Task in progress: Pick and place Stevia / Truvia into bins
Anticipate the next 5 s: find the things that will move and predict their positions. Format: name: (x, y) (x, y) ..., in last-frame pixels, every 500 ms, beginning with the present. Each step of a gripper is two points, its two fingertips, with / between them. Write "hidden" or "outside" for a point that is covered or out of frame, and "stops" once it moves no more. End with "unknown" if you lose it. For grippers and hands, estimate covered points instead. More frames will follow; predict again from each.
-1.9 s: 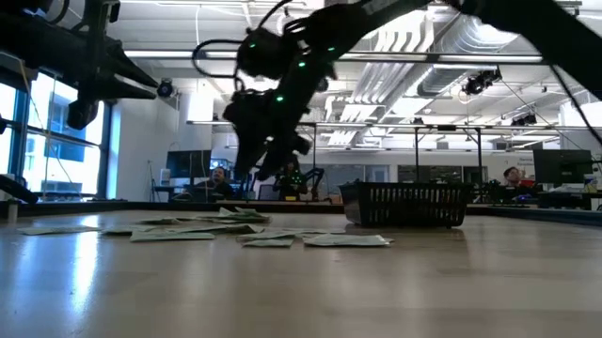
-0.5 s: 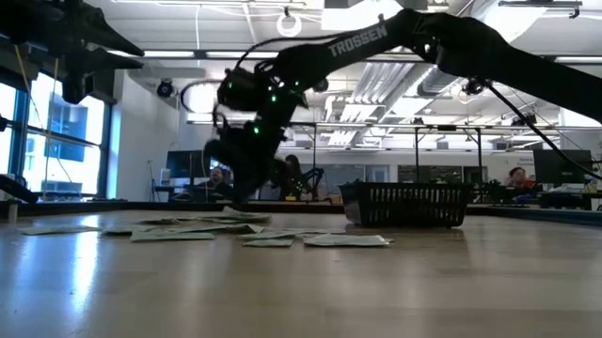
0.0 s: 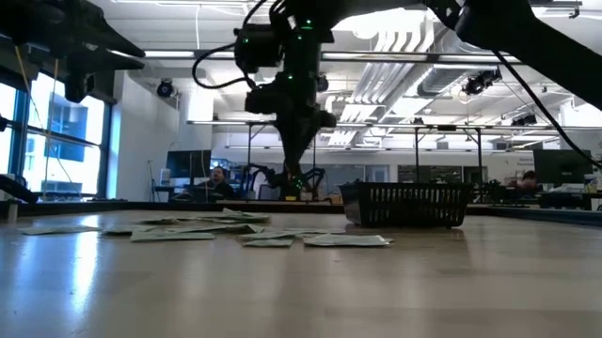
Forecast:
black plastic basket: (405, 204) (405, 204) (405, 204) (405, 204) (405, 204) (405, 204) (405, 204) (413, 198) (423, 203) stops
green sweetener packet: (313, 231) (313, 231) (313, 231) (332, 228) (373, 135) hidden hidden (404, 184) hidden hidden hidden
robot's left gripper: (145, 69)/(146, 58) (144, 69)/(145, 57) (143, 67)/(143, 55) (143, 69)/(143, 57) (142, 71)/(142, 60) (141, 72)/(141, 60) (146, 89)/(148, 79) (148, 128)/(154, 120) (124, 147)/(134, 143) (63, 179)/(94, 175) (60, 230)/(81, 238)
robot's right gripper: (291, 163)/(291, 163) (319, 189)/(318, 193) (306, 236)/(310, 232) (340, 261)/(341, 261) (374, 135)/(374, 135) (425, 195)/(428, 194) (393, 172)/(407, 175) (439, 202)/(432, 195) (429, 145)/(428, 144) (453, 124)/(451, 123) (453, 125)/(453, 124)

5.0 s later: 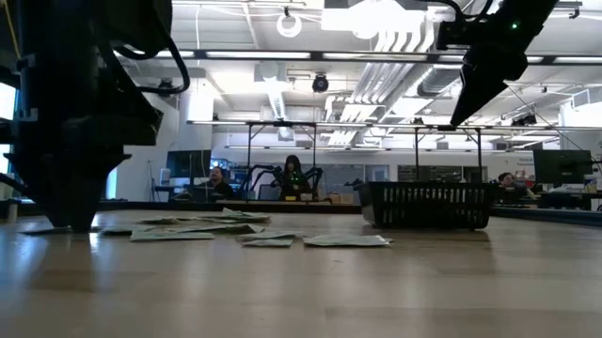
green sweetener packet: (59, 230) (84, 222) (307, 108) hidden hidden hidden hidden hidden hidden hidden hidden
green sweetener packet: (242, 212) (242, 212) (242, 212) (242, 212) (242, 212) (242, 212) (242, 212) (240, 212) (232, 196) (292, 149) (366, 131)
robot's left gripper: (60, 230)/(81, 238) (91, 219)/(91, 220) (316, 106)/(316, 106) (400, 146)/(405, 142) (270, 137)/(275, 139) (260, 173)/(257, 173) (246, 199)/(242, 199) (242, 214)/(237, 215) (212, 211)/(212, 211) (322, 134)/(322, 134) (355, 123)/(355, 122)
robot's right gripper: (453, 125)/(453, 124) (450, 123)/(454, 123) (490, 110)/(500, 111) (506, 108)/(515, 108) (505, 108)/(513, 108) (503, 107)/(514, 109) (493, 105)/(508, 106) (493, 108)/(510, 109) (493, 108)/(510, 109) (493, 108)/(510, 109) (500, 111)/(515, 113)

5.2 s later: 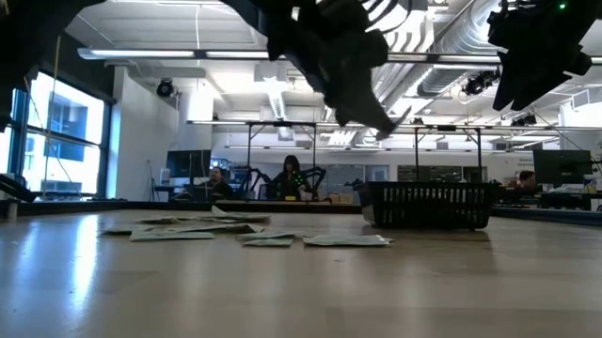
green sweetener packet: (251, 215) (251, 215) (251, 215) (251, 215) (251, 215) (256, 213) (277, 207) hidden hidden hidden hidden
robot's left gripper: (390, 131)/(390, 130) (388, 173)/(389, 172) (343, 164)/(353, 160) (263, 182)/(274, 181) (248, 208)/(261, 209) (248, 218)/(255, 219) (307, 172)/(308, 172) (419, 137)/(420, 136) (368, 166)/(373, 166) (303, 162)/(305, 162) (357, 98)/(363, 91)
robot's right gripper: (498, 111)/(514, 113) (496, 110)/(512, 112) (494, 109)/(509, 110) (491, 107)/(506, 108) (490, 107)/(506, 108) (491, 107)/(506, 108) (492, 108)/(508, 109) (500, 109)/(514, 109) (516, 110)/(528, 109) (520, 111)/(532, 109) (522, 112)/(534, 110)

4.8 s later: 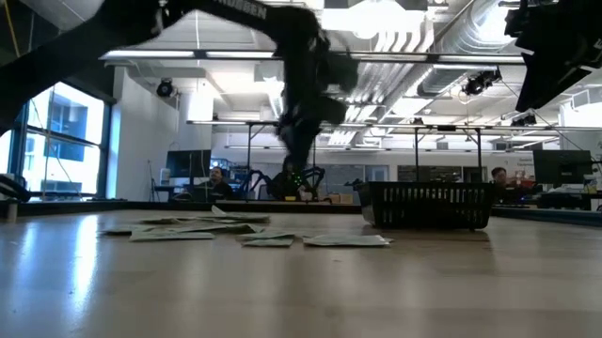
black plastic basket: (427, 205) (427, 205) (427, 205) (427, 205) (427, 205) (427, 205) (427, 205) (427, 205) (427, 205) (427, 205) (415, 202)
green sweetener packet: (250, 217) (250, 217) (250, 217) (250, 217) (250, 217) (250, 217) (254, 212) (327, 135) (381, 159) (413, 174) hidden
robot's left gripper: (301, 165)/(306, 164) (332, 142)/(338, 138) (247, 173)/(252, 172) (251, 201)/(258, 203) (255, 204)/(262, 206) (252, 218)/(258, 219) (257, 215)/(257, 215) (332, 133)/(332, 133) (402, 171)/(403, 170) (403, 187)/(409, 185) (366, 192)/(373, 190)
robot's right gripper: (522, 112)/(533, 110) (524, 112)/(535, 110) (523, 112)/(535, 109) (520, 113)/(534, 113) (515, 111)/(531, 113) (516, 114)/(534, 116) (513, 116)/(532, 117) (512, 116)/(530, 117) (499, 106)/(515, 110) stops

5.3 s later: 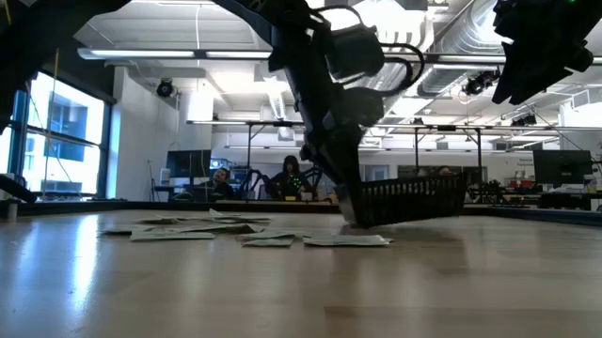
green sweetener packet: (245, 219) (245, 219) (245, 219) (245, 219) (250, 215) (262, 205) (275, 194) (291, 217) stops
robot's left gripper: (350, 193)/(356, 191) (302, 148)/(308, 148) (265, 196)/(267, 195) (266, 213)/(267, 216) (265, 222)/(266, 222) (288, 174)/(288, 173) (285, 174)/(288, 171) (287, 183)/(293, 179) (300, 215)/(305, 217) (305, 196)/(310, 195) (286, 214)/(291, 213)

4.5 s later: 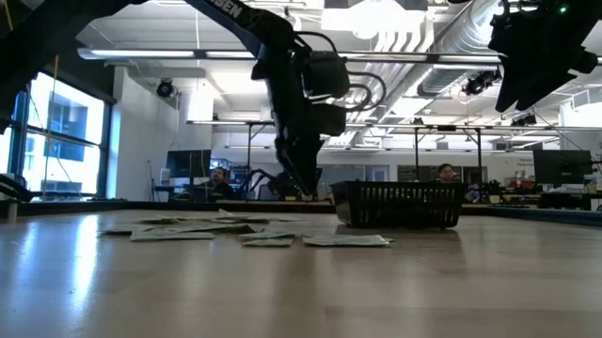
green sweetener packet: (287, 220) (288, 220) (293, 217) (327, 190) (396, 138) hidden hidden hidden hidden hidden hidden
green sweetener packet: (248, 220) (248, 220) (248, 220) (248, 220) (248, 220) (248, 220) (248, 220) (248, 220) (251, 219) (282, 189) (345, 149)
robot's left gripper: (307, 195)/(312, 193) (286, 216)/(292, 214) (293, 223)/(298, 225) (314, 199)/(315, 199) (404, 139)/(405, 138) (410, 177)/(413, 175) (366, 157)/(376, 149) (267, 191)/(279, 191) (252, 225)/(265, 226) (275, 219)/(276, 219) (357, 123)/(358, 122)

